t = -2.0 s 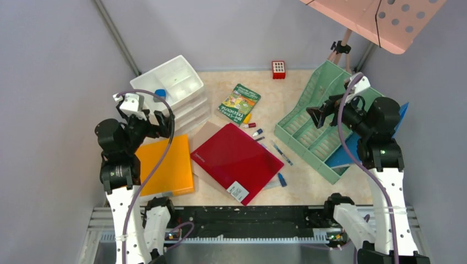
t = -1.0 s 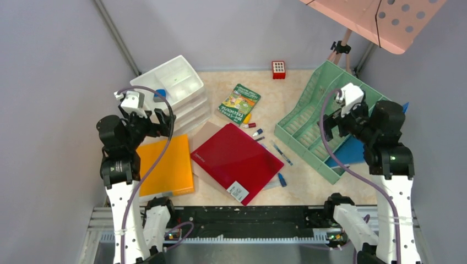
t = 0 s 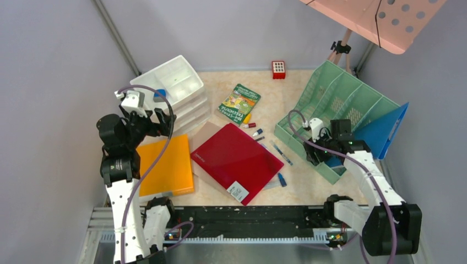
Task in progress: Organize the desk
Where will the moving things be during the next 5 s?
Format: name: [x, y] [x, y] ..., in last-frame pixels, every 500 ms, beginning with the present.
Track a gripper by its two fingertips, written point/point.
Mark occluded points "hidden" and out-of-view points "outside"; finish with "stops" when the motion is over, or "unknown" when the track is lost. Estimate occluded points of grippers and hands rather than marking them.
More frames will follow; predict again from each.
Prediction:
red folder: [237, 162] [237, 162] [237, 162] [237, 162] [237, 162] [237, 162] [237, 162] [237, 161] [236, 159] [235, 155] [238, 150]
blue folder: [369, 141] [368, 141] [365, 140] [362, 140] [359, 139] stops
robot's left gripper: [153, 111]/[175, 115] [153, 112]/[175, 115] [153, 113]/[175, 116] [159, 113]/[180, 120] [173, 126]/[191, 137] [191, 137]/[206, 148] [196, 140]/[210, 148] [197, 142]/[211, 149] [197, 148]/[212, 155] [197, 146]/[211, 154] [201, 147]/[214, 156]
robot's right gripper: [307, 159]/[317, 151] [306, 154]/[309, 152] [300, 150]/[301, 149] [298, 148]/[298, 148] [291, 144]/[302, 131] [271, 168]/[272, 148] [259, 201]/[251, 182] [250, 203]/[242, 185] [248, 196]/[243, 183] [247, 185]/[245, 177] [248, 170]/[247, 166]

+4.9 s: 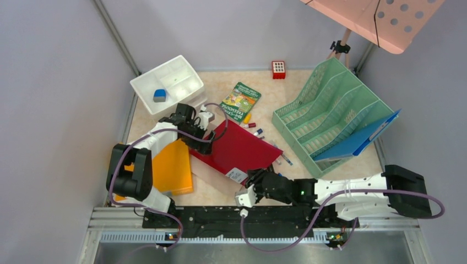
red folder: [236, 152] [241, 146] [247, 127] [251, 103] [252, 90] [253, 85] [253, 83] [249, 81] [236, 58] [245, 58] [283, 85]
robot's left gripper: [198, 146]/[212, 154] [203, 147]/[216, 155] [201, 110]/[217, 119] [196, 80]/[213, 78] [210, 82]/[219, 69] [217, 81]/[223, 65] [231, 77]/[234, 66] [232, 73]/[232, 71] [213, 44]/[213, 43] [223, 46]/[224, 45] [265, 80]/[266, 82]
robot's right gripper: [248, 175]/[247, 170] [247, 163]/[247, 163] [251, 139]/[251, 139] [250, 107]/[250, 107] [251, 101]/[251, 101] [250, 99]/[250, 98] [248, 99]/[248, 98] [246, 102]/[248, 98] [243, 131]/[250, 110] [288, 80]/[311, 60] [340, 70]/[371, 63]

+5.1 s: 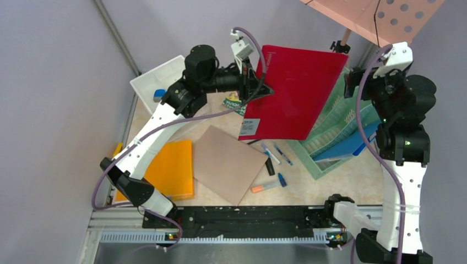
red folder: [295, 93] [309, 108] [315, 103] [330, 99] [332, 97] [327, 101] [328, 107] [333, 107] [337, 108] [344, 111] [350, 116]
robot's left gripper: [273, 88]/[274, 90] [290, 103]/[291, 106] [299, 100]/[300, 102] [313, 95]/[315, 97] [321, 90]/[322, 93] [308, 98]/[309, 101] [314, 104]/[315, 106] [317, 105]/[318, 107] [323, 105]/[324, 108] [335, 107]/[336, 110] [335, 117]/[337, 119]
robot's right gripper: [347, 73]/[377, 68] [372, 83]/[403, 88] [383, 91]/[407, 100] [378, 89]/[401, 97] [379, 91]/[400, 100] [382, 89]/[402, 99] [384, 84]/[403, 95] [385, 83]/[404, 93] [386, 87]/[403, 99] [387, 92]/[405, 106] [384, 98]/[401, 111]

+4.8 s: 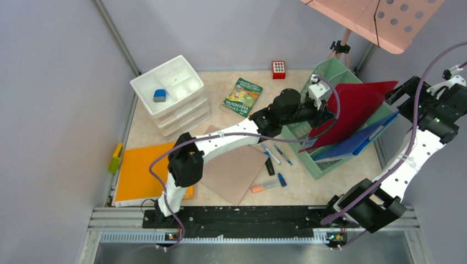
red folder: [350, 114] [351, 118] [351, 118] [352, 120] [351, 119] [344, 116] [344, 111] [340, 105] [334, 98] [333, 100] [338, 100]
robot's left gripper: [335, 113]/[337, 115] [338, 119]/[339, 121] [345, 117]/[347, 120] [349, 122]/[350, 125] [348, 121]/[349, 123] [333, 116]/[334, 119] [331, 111]/[332, 113] [324, 102]/[325, 105] [312, 91]/[313, 94] [314, 99]/[315, 102] [322, 103]/[323, 105]
robot's right gripper: [387, 94]/[405, 108] [379, 102]/[396, 115] [378, 102]/[394, 115] [377, 103]/[393, 115] [377, 104]/[394, 116] [381, 93]/[397, 105] [375, 97]/[392, 108] stops

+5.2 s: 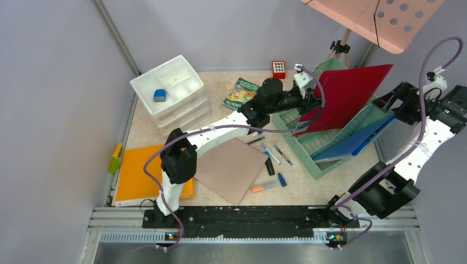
red folder: [341, 99] [346, 94] [345, 108] [343, 114] [340, 122] stops
robot's left gripper: [325, 98]/[326, 100] [328, 95]/[329, 97] [329, 112]/[330, 114] [327, 114]/[329, 118] [324, 122]/[333, 136] [318, 110]/[329, 131] [273, 98]/[287, 119] [194, 117]/[211, 134] [153, 142]/[174, 152] [130, 167]/[153, 170] [120, 184]/[142, 182]
robot's right gripper: [373, 102]/[389, 110] [368, 105]/[384, 114] [367, 107]/[382, 115] [365, 109]/[380, 117] [368, 106]/[383, 114] [372, 84]/[391, 88] [330, 73]/[349, 66] [256, 106]/[267, 89] [222, 150]/[229, 136] [201, 172]/[210, 162] [191, 169]/[200, 161]

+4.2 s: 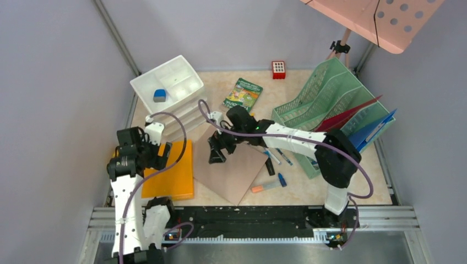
robot's left gripper: [142, 154]/[164, 161] [122, 177]/[145, 176] [115, 188]/[137, 185] [112, 191]/[133, 188] [118, 195]/[138, 191] [113, 194]/[133, 189] [117, 196]/[136, 191] [120, 196]/[139, 192] stops
robot's right gripper: [209, 162]/[217, 149] [196, 170]/[205, 161] [191, 172]/[200, 164] [189, 172]/[198, 164] [188, 172]/[198, 164] [187, 172]/[197, 164] [187, 172]/[197, 164] [185, 172]/[195, 166] [186, 167]/[194, 166] [190, 169]/[194, 169] [191, 170]/[192, 170]

